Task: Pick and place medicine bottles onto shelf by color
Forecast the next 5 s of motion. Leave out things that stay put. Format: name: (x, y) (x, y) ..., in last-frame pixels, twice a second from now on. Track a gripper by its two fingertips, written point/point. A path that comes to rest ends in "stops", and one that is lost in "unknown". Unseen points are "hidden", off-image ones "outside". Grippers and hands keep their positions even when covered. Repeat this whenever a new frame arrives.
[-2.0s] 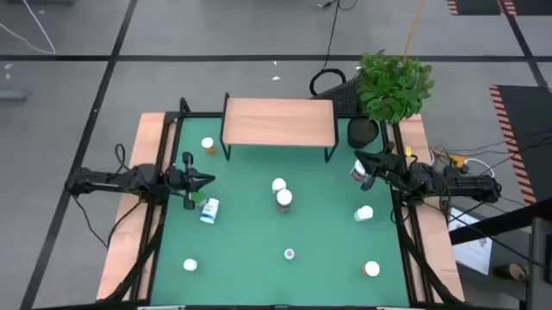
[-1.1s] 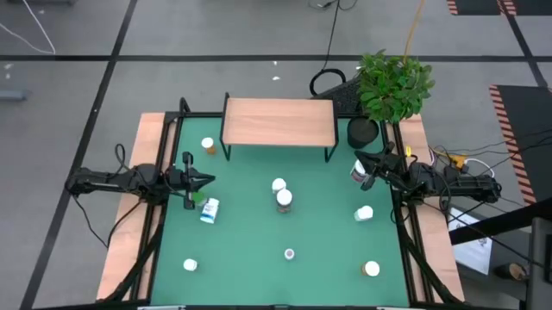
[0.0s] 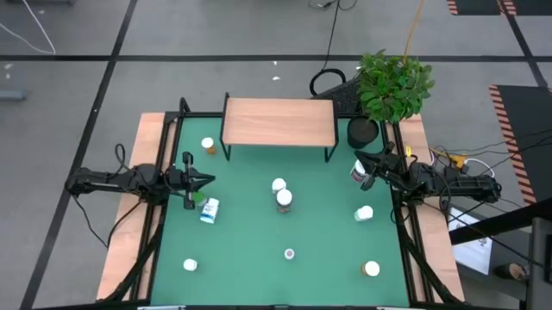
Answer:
robot's left gripper: (216, 178)/(216, 179) (216, 178)/(216, 179) (216, 178)/(216, 179) (216, 178)/(216, 179) (215, 169)/(216, 171) (214, 163)/(214, 164) (215, 161)/(215, 162) (215, 156)/(216, 158) (212, 151)/(215, 156) (204, 147)/(209, 152) (198, 138)/(210, 145)

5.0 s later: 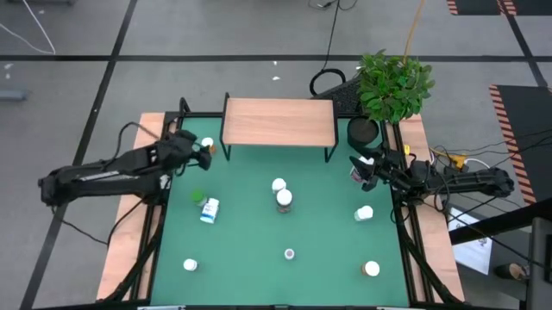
orange pill bottle with white cap: (209, 146) (209, 146) (209, 146) (208, 146) (208, 146) (207, 142) (207, 139) (205, 107) (223, 87) (238, 93) (235, 97)
robot's left gripper: (198, 138)/(210, 145) (193, 136)/(206, 144) (191, 136)/(204, 142) (196, 134)/(209, 142) (200, 139)/(213, 149) (203, 138)/(213, 145) (203, 135)/(212, 140) (202, 100)/(212, 107) (219, 80)/(229, 88) (232, 88)/(241, 94) (230, 93)/(240, 99)

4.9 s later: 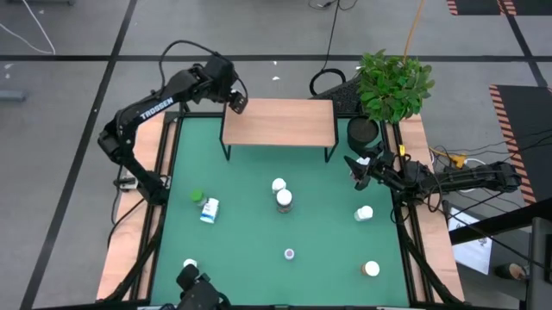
robot's left gripper: (231, 93)/(240, 99) (230, 92)/(240, 99) (231, 91)/(240, 98) (232, 97)/(244, 106) (227, 91)/(241, 103) (214, 123)/(228, 138) (199, 176)/(214, 189) (188, 182)/(204, 194) (187, 187)/(199, 196) (189, 191)/(198, 197) (194, 187)/(202, 194)

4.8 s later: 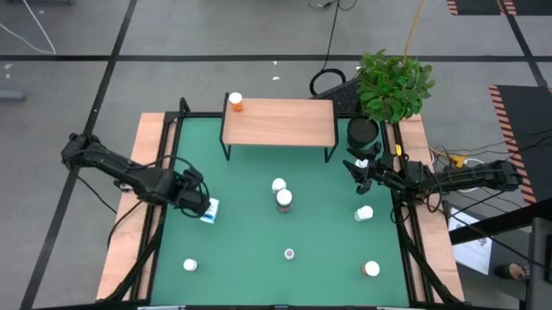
clear bottle with green cap: hidden hidden (223, 144) (234, 116) (234, 108) (233, 107) (232, 108) (231, 109) (232, 111) stops
robot's left gripper: (189, 190)/(198, 197) (203, 168)/(211, 176) (221, 134)/(228, 144) (228, 112)/(235, 121) (226, 102)/(234, 111) (226, 99)/(237, 111) (222, 99)/(232, 112) (223, 103)/(233, 113) (227, 101)/(235, 110) (215, 99)/(227, 111) (206, 155)/(217, 167)

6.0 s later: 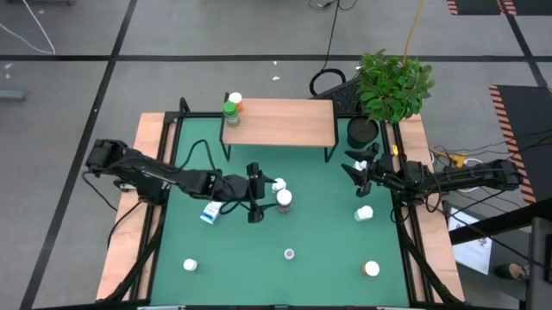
white-capped clear bottle with red contents: (284, 201) (284, 201) (284, 201) (284, 201) (280, 198) (259, 175) (239, 141) (236, 133) (233, 126) stops
robot's left gripper: (278, 183)/(279, 203) (288, 187)/(287, 208) (288, 188)/(287, 205) (286, 191)/(286, 205) (283, 186)/(284, 200) (258, 161)/(263, 174) (236, 127)/(244, 139) (227, 113)/(236, 123) (228, 111)/(237, 121) (228, 111)/(238, 123) (227, 114)/(240, 130)

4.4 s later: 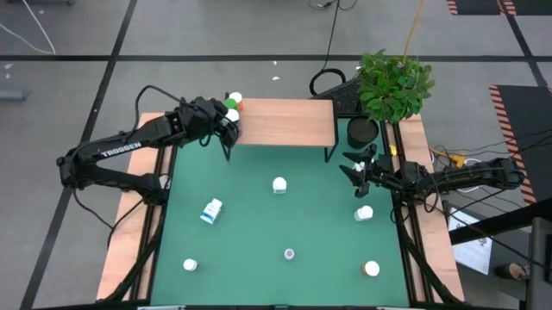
robot's left gripper: (228, 111)/(238, 122) (227, 112)/(240, 127) (225, 124)/(237, 141) (221, 126)/(234, 142) (216, 117)/(231, 132) (212, 113)/(227, 127) (215, 125)/(230, 139) (222, 132)/(239, 145) (232, 132)/(249, 145) (234, 130)/(251, 141) (230, 126)/(248, 136)

